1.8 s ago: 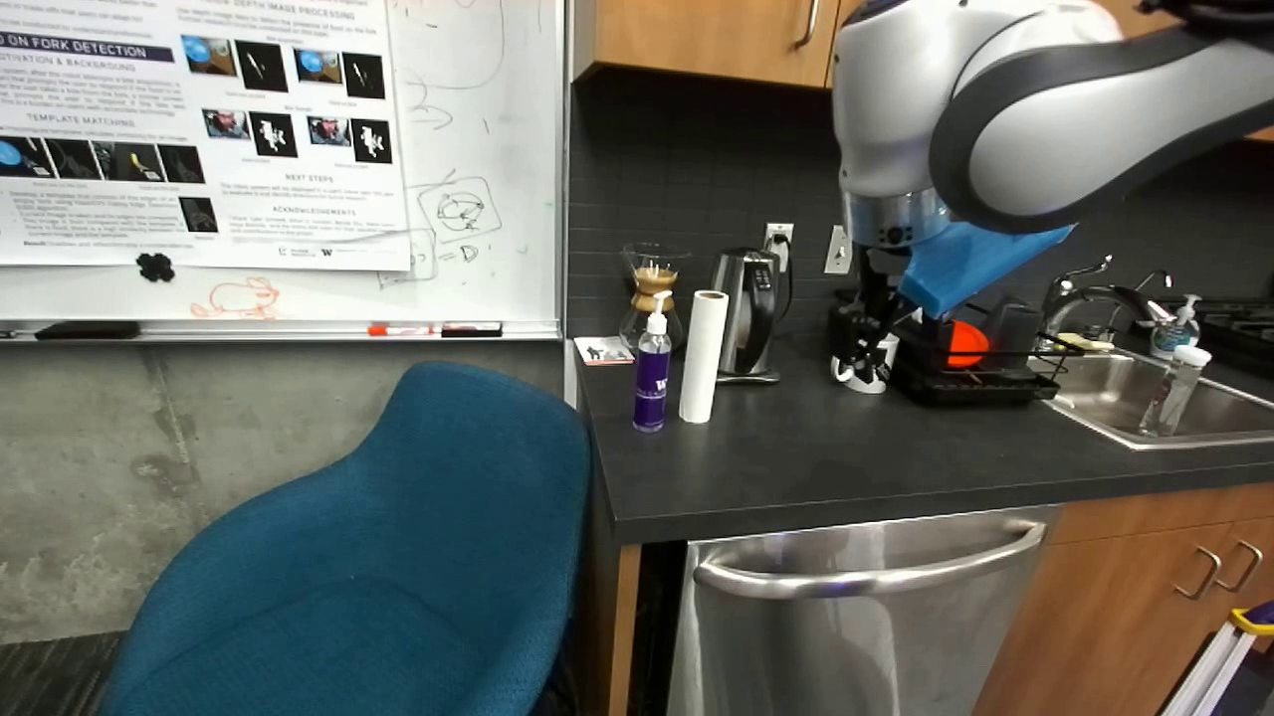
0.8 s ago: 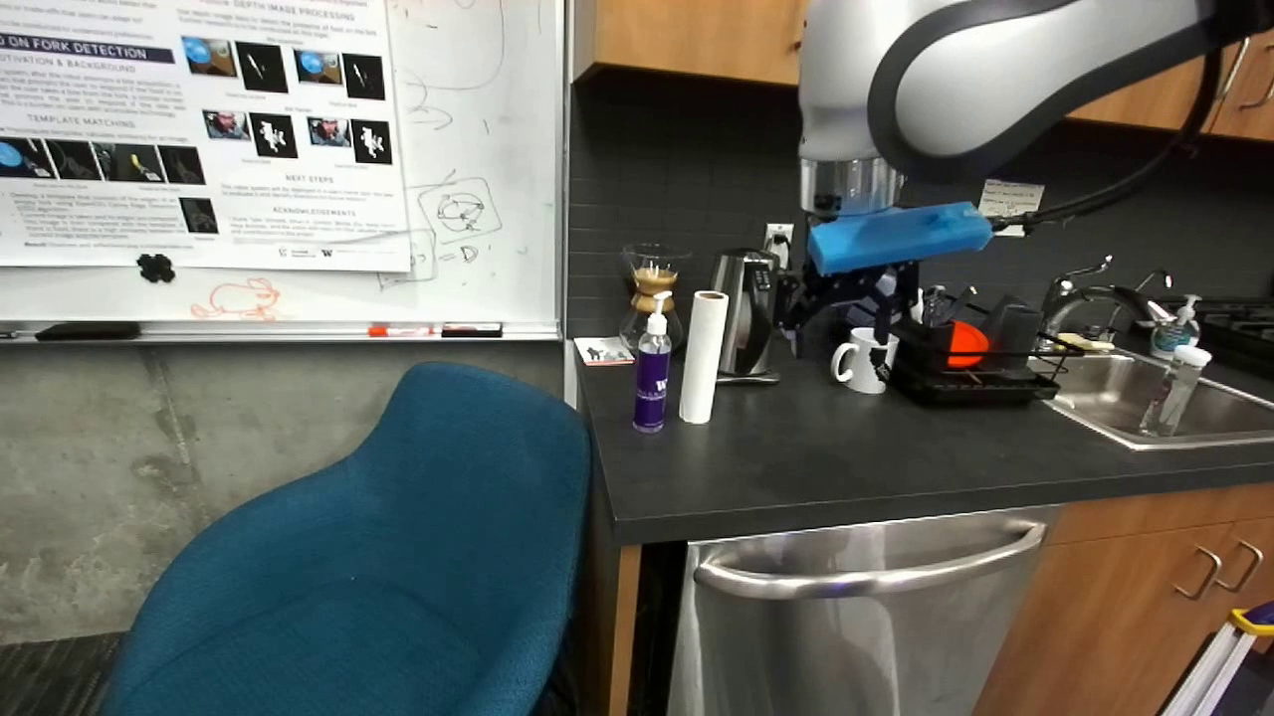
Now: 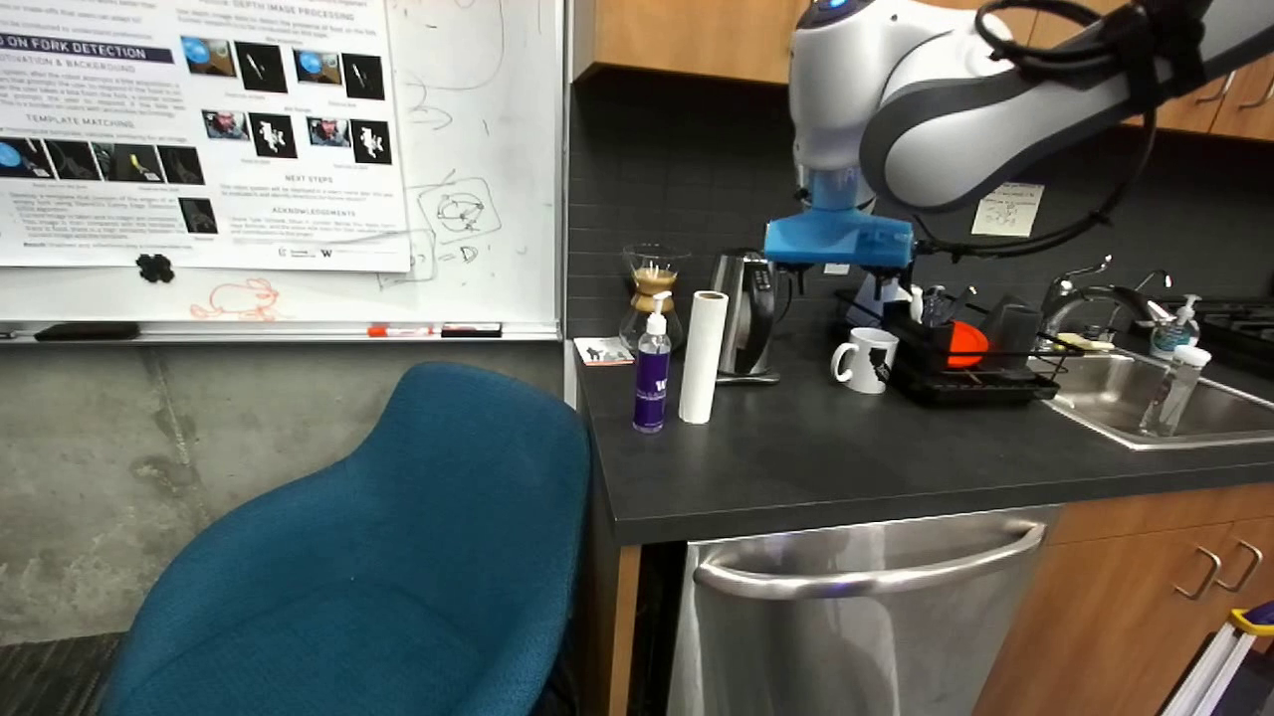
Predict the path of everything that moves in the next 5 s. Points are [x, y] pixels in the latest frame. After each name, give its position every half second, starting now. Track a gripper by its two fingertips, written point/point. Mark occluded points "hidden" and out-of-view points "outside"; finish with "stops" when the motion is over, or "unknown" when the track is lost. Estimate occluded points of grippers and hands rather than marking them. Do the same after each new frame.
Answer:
gripper: [873, 296]/[805, 292] [859, 308]/[798, 304] [852, 312]/[793, 309] [851, 313]/[792, 309] [852, 315]/[794, 312] [847, 321]/[794, 318] [875, 302]/[824, 302] [879, 320]/[826, 321] [883, 336]/[830, 336] [860, 352]/[810, 344] [861, 343]/[815, 331]

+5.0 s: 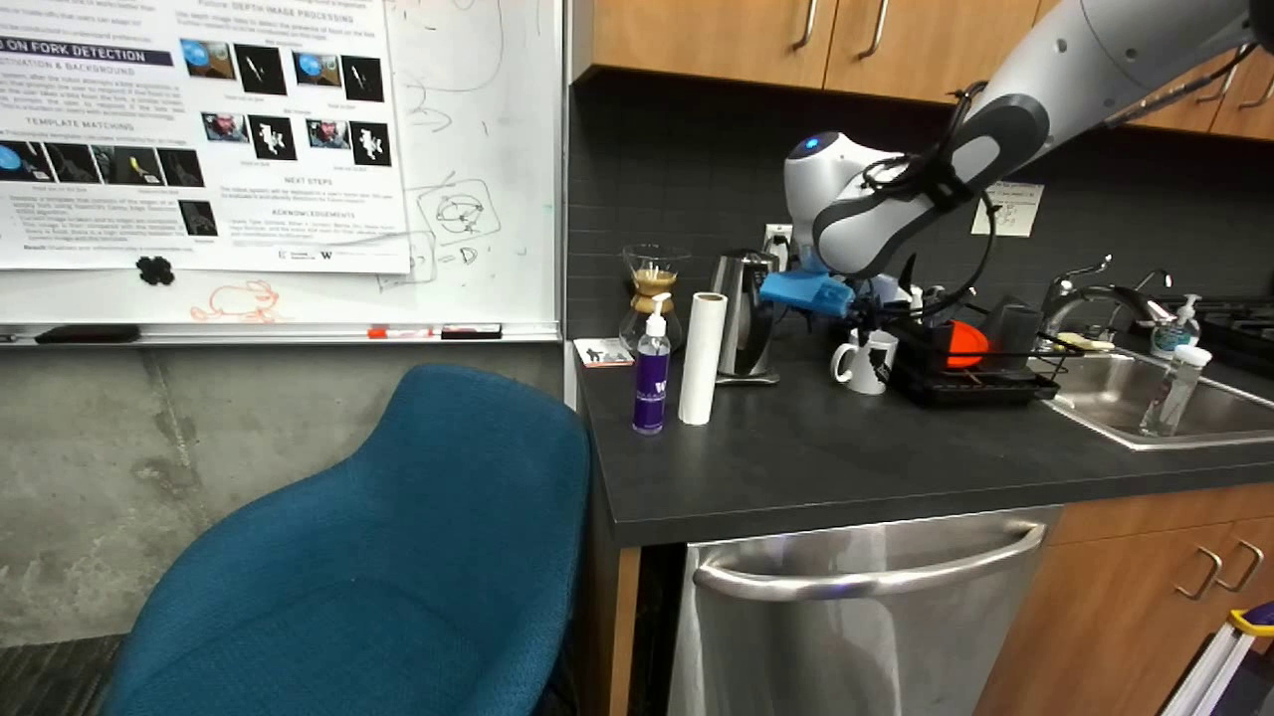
white mug: [866, 360] [866, 360] [866, 360] [866, 360] [866, 360] [867, 361] [872, 364] [872, 364] [868, 368] [838, 379] [802, 394]
gripper: [861, 343]/[815, 331] [858, 349]/[814, 335] [857, 339]/[817, 324] [873, 337]/[834, 323] [884, 354]/[847, 340] [875, 365]/[843, 352] [865, 365]/[852, 359] [863, 367]/[855, 364] [866, 390]/[856, 389] [846, 408]/[835, 406] [808, 419]/[796, 418]

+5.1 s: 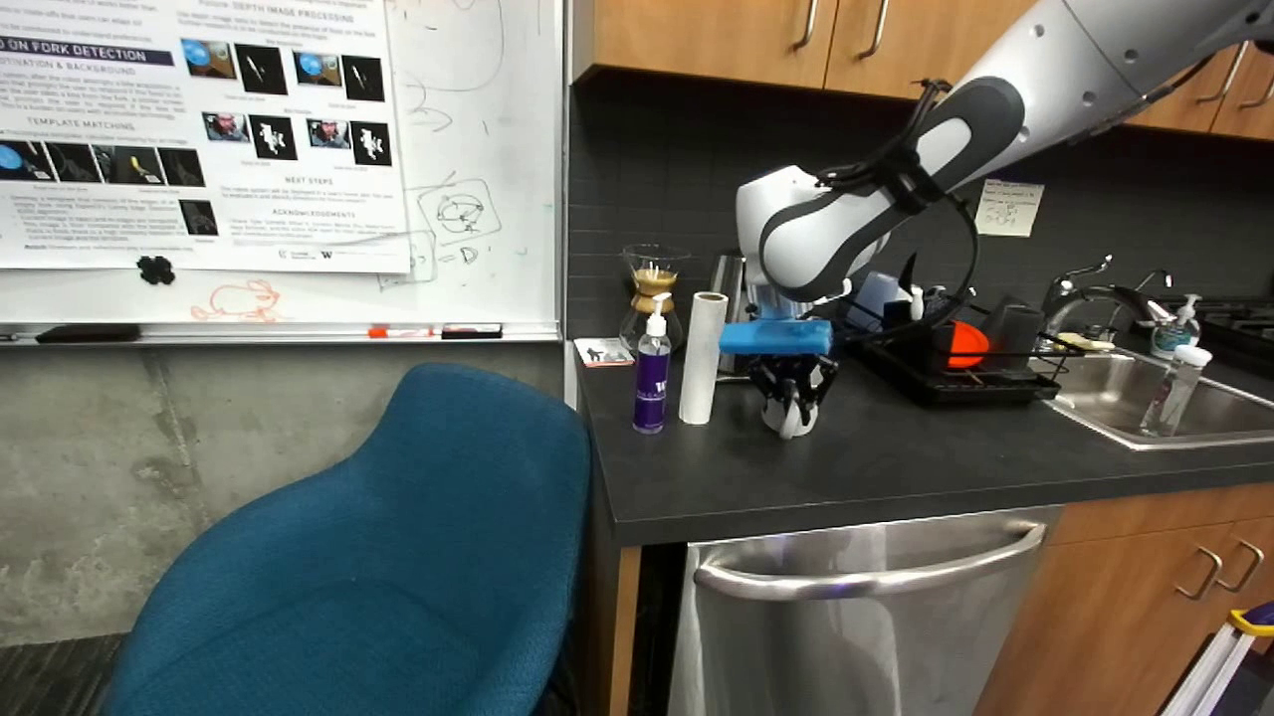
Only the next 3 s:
gripper: [805, 422]/[793, 421] [801, 430]/[788, 429] [796, 433]/[768, 434] [808, 410]/[748, 411] [829, 367]/[764, 373] [854, 342]/[798, 353] [889, 344]/[841, 354]

